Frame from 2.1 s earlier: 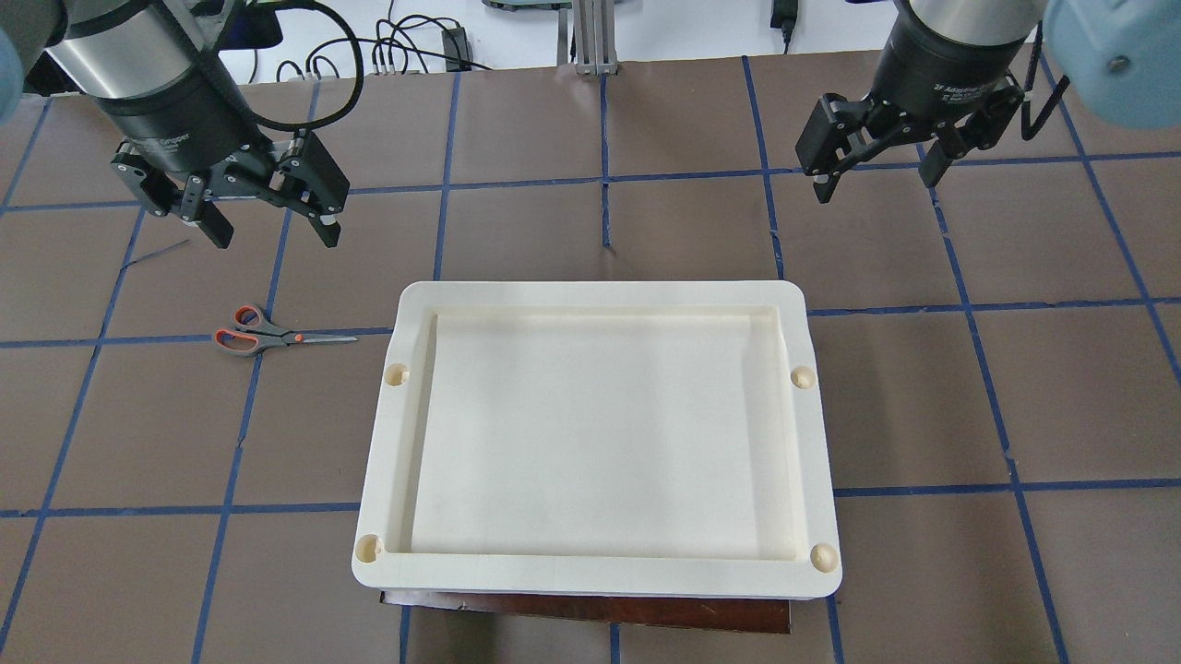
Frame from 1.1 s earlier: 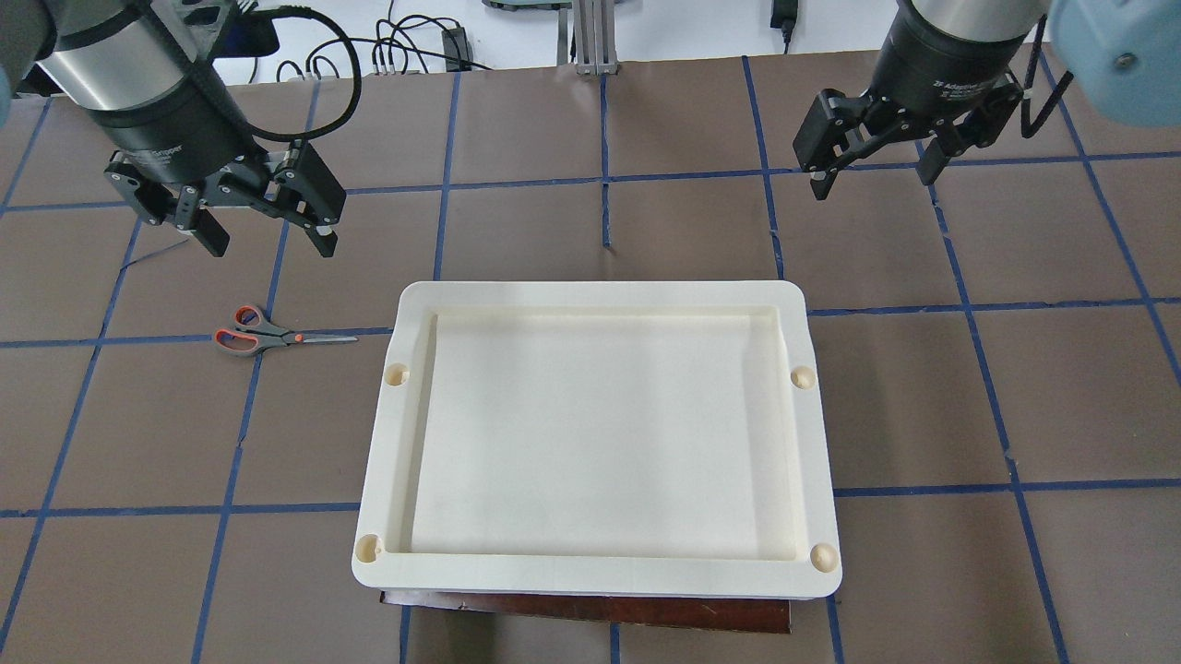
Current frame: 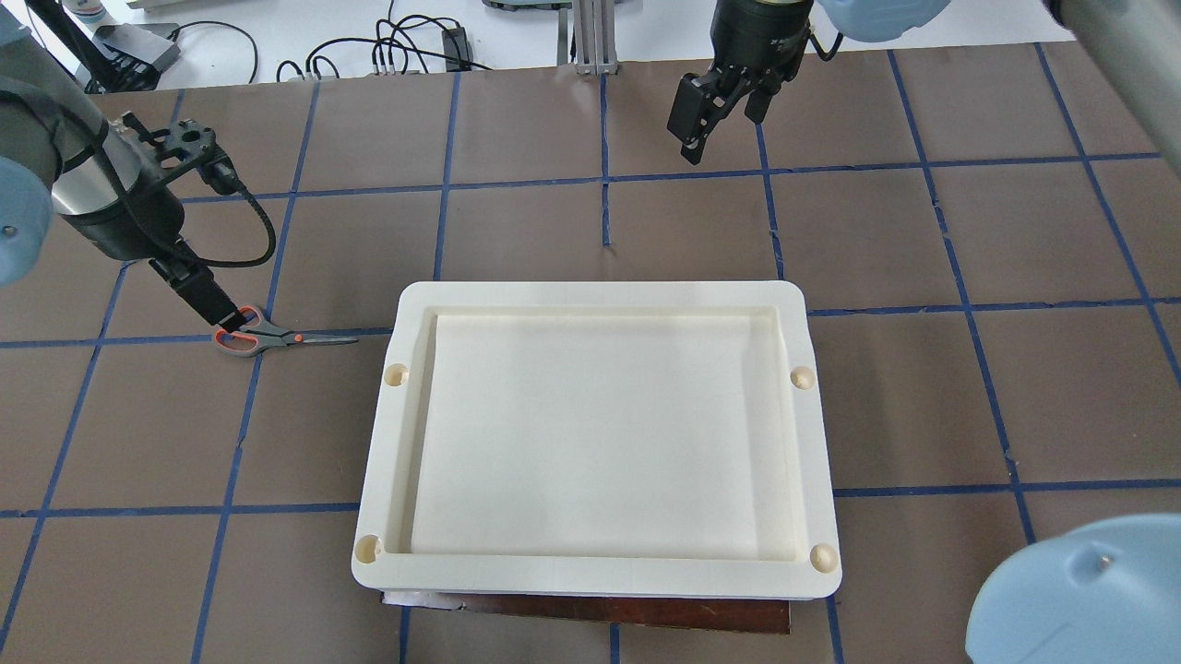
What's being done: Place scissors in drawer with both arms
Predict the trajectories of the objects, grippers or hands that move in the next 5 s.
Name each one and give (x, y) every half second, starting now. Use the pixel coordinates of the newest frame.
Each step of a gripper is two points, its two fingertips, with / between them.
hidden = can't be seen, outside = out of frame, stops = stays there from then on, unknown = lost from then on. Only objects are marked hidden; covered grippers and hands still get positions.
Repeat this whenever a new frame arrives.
robot's left gripper: (201, 279)/(239, 325) (217, 294)/(232, 348) (241, 313)/(241, 370) (270, 306)/(261, 362) (276, 310)/(266, 364) (279, 313)/(271, 363) (283, 319)/(278, 356) (283, 327)/(280, 350) (280, 322)/(277, 342) (277, 317)/(275, 336) (273, 308)/(270, 328)
robot's right gripper: (691, 161)/(750, 124) (657, 221)/(697, 177) (641, 273)/(674, 230) (635, 290)/(660, 247) (638, 305)/(662, 263) (641, 319)/(664, 277) (642, 330)/(664, 287) stops

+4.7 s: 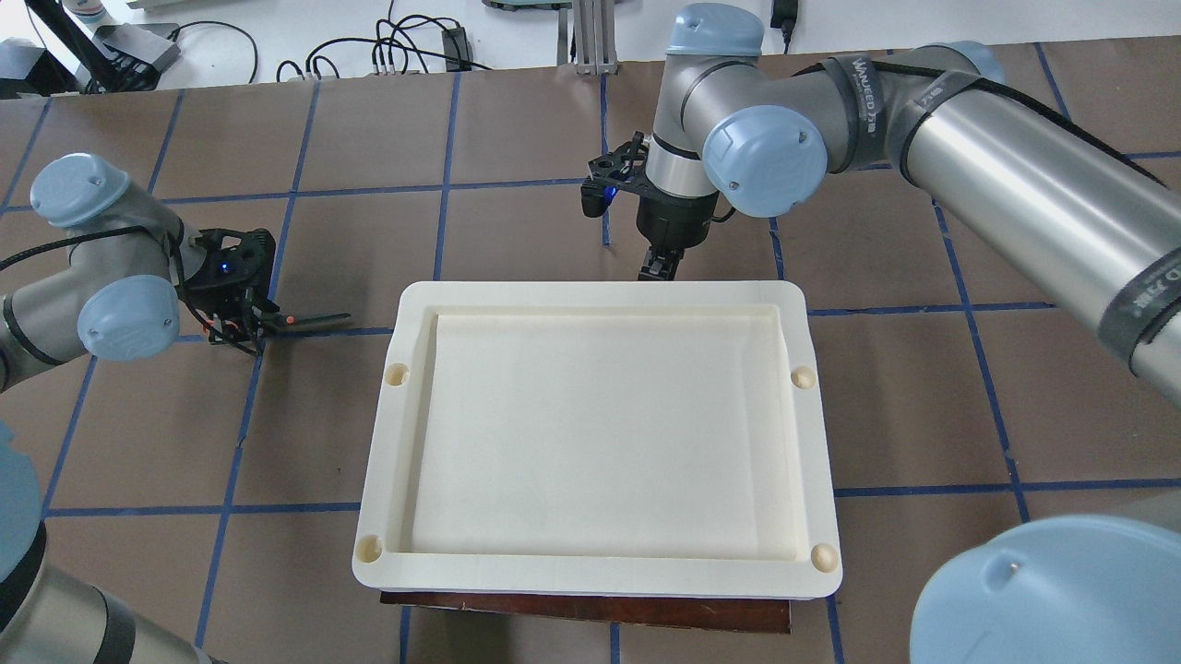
orange-handled scissors: (266, 321) (261, 309) (259, 292) (262, 276) (269, 262) (273, 254) (277, 248) (277, 242) (277, 242) (279, 238) (285, 232)
wooden drawer with white handle: hidden hidden hidden hidden (600, 314) (601, 305) (602, 294) (602, 284) (602, 275) (601, 269) (600, 263)
robot's left gripper: (276, 314)/(273, 334) (271, 303)/(268, 323) (264, 284)/(261, 305) (273, 268)/(270, 289) (277, 254)/(273, 276) (284, 247)/(280, 270) (284, 239)/(280, 262) (285, 236)/(280, 258) (285, 236)/(281, 259) (287, 234)/(283, 256) (295, 226)/(292, 249)
robot's right gripper: (641, 335)/(661, 291) (643, 340)/(663, 295) (642, 337)/(662, 292) (639, 316)/(657, 271) (638, 295)/(656, 250) (635, 282)/(653, 238) (631, 266)/(649, 223) (629, 253)/(647, 210) (627, 237)/(645, 195) (627, 228)/(645, 186) (625, 220)/(643, 178)

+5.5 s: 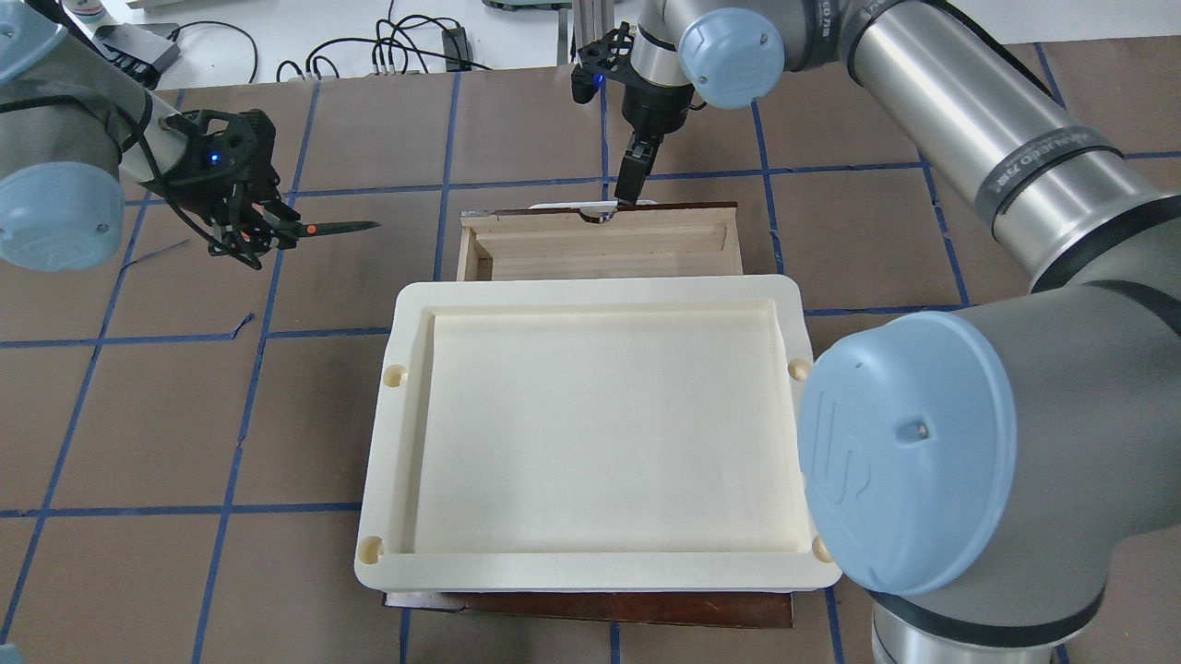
orange-handled scissors: (288, 229) (309, 219) (329, 209) (350, 199) (441, 215) (522, 236) (570, 259) (598, 277) hidden hidden hidden
robot's left gripper: (296, 223)/(293, 246) (294, 214)/(290, 237) (303, 209)/(300, 232) (357, 191)/(354, 215) (449, 206)/(450, 230) (538, 230)/(540, 253) (590, 259)/(593, 281) (596, 269)/(602, 303) (572, 228)/(582, 284) (419, 177)/(448, 227) (291, 167)/(347, 207)
robot's right gripper: (624, 213)/(642, 172) (624, 208)/(643, 167) (628, 191)/(647, 148) (680, 146)/(705, 99) (779, 130)/(818, 81) (852, 141)/(911, 101) (889, 160)/(974, 133) (877, 165)/(967, 143) (852, 169)/(945, 151) stops

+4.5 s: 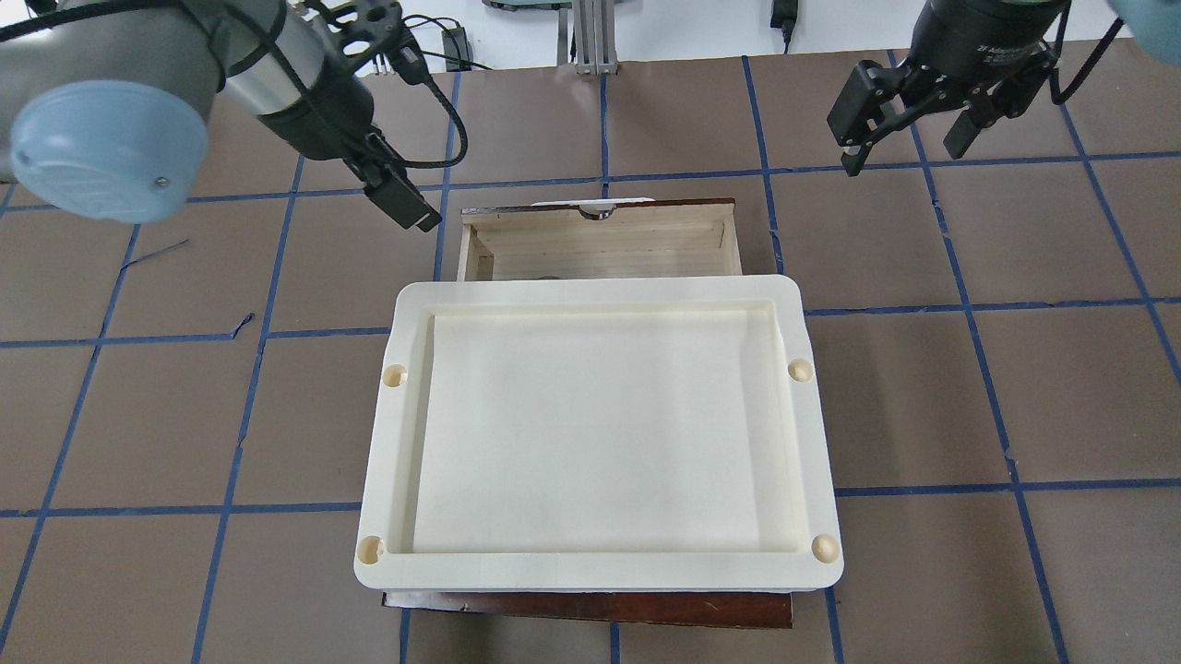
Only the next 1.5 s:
robot's left gripper: (406, 175)/(437, 225) (286, 167)/(344, 206) (242, 190)/(331, 203) (216, 223)/(315, 223)

